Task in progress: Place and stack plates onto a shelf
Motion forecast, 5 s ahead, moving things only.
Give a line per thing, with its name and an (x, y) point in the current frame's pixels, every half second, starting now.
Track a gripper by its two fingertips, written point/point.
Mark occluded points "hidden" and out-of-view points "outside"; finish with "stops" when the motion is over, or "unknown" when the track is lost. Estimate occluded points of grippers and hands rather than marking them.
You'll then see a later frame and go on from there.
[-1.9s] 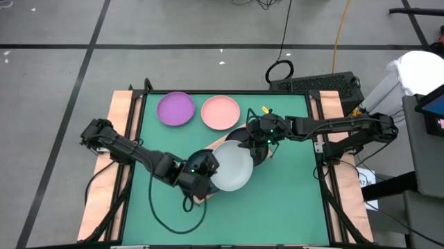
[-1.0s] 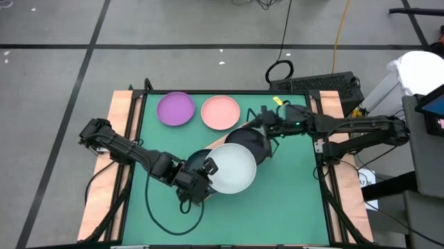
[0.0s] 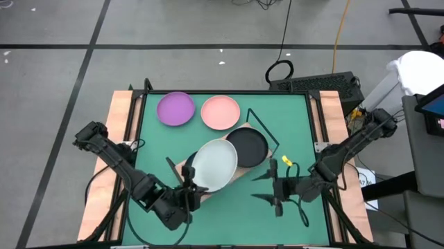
white plate: (214, 166) (213, 164) (212, 162) (209, 163) (208, 167) (208, 167) (205, 165) (201, 165) (204, 169) (206, 172) (206, 172)
robot's left gripper: (208, 189)/(208, 189) (210, 183)/(210, 184) (212, 182)/(212, 183) (208, 182)/(209, 184) (207, 185)/(207, 187) (203, 186)/(203, 188) (202, 183)/(202, 185) (202, 185)/(202, 186) (203, 180)/(204, 185) (209, 169)/(209, 174) (210, 142)/(210, 146)

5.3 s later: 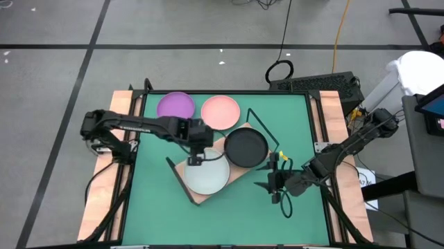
robot's left gripper: (204, 143)/(204, 147) (195, 149)/(195, 153) (195, 148)/(195, 152) (195, 150)/(195, 150) (195, 150)/(195, 150) (195, 150)/(195, 151) (191, 145)/(191, 145) (193, 149)/(193, 149) stops
robot's right gripper: (254, 182)/(254, 170) (252, 174)/(252, 163) stops

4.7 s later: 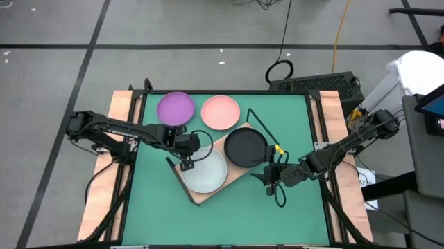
robot's left gripper: (193, 150)/(193, 150) (194, 148)/(194, 148) (199, 135)/(199, 135) (205, 131)/(205, 131) (200, 127)/(200, 127) (190, 127)/(190, 127) stops
robot's right gripper: (250, 173)/(250, 161) (250, 173)/(250, 161) (250, 172)/(250, 161) (240, 143)/(244, 132) (242, 94)/(247, 86) (235, 80)/(240, 76) (229, 99)/(236, 93) (232, 107)/(238, 101) (233, 109)/(239, 104) (234, 104)/(234, 104) (233, 89)/(233, 89)

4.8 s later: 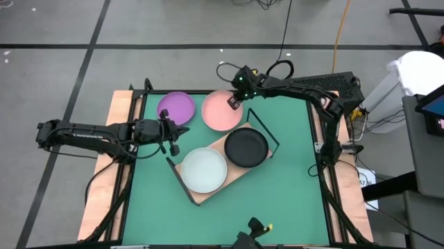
pink plate: (222, 111) (221, 120) (221, 130) (227, 138) (238, 145) (242, 147) (246, 145) stops
robot's left gripper: (189, 129)/(189, 129) (189, 129)/(189, 129) (189, 129)/(189, 129) (189, 129)/(189, 129) (189, 129)/(189, 129) (189, 129)/(189, 129) (189, 129)/(189, 129) (189, 129)/(189, 129) (189, 129)/(189, 129) (185, 122)/(185, 122) (177, 119)/(179, 122)
robot's right gripper: (233, 96)/(233, 96) (235, 84)/(235, 84) (232, 101)/(232, 101) (236, 122)/(236, 122) (247, 126)/(247, 126) (248, 126)/(249, 126) (252, 125)/(253, 124) (252, 125)/(253, 125) (251, 128)/(253, 123) (252, 152)/(252, 147) (259, 159)/(258, 154)

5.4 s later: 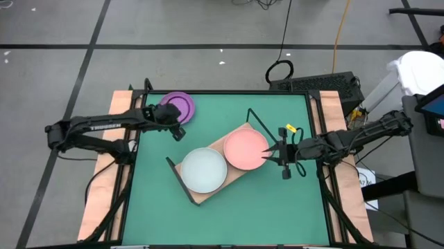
robot's left gripper: (177, 120)/(180, 123) (174, 119)/(180, 124) (179, 117)/(184, 123) (180, 121)/(183, 129) (178, 124)/(181, 132) (175, 122)/(177, 130) (175, 122)/(177, 129) (174, 127)/(174, 130) (174, 128)/(174, 128) (175, 128)/(176, 128) (178, 120)/(179, 120)

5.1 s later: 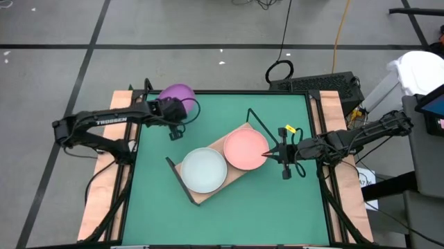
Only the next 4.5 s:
purple plate: (176, 102) (187, 106) (197, 124) (205, 148) (205, 162) (204, 165) (205, 169) stops
robot's left gripper: (179, 120)/(180, 120) (189, 124)/(189, 125) (197, 141)/(197, 141) (202, 171)/(202, 171) (201, 185)/(201, 185) (199, 180)/(199, 181) (200, 182)/(200, 183) (202, 181)/(202, 187) (208, 177)/(207, 182) (208, 175)/(208, 177)

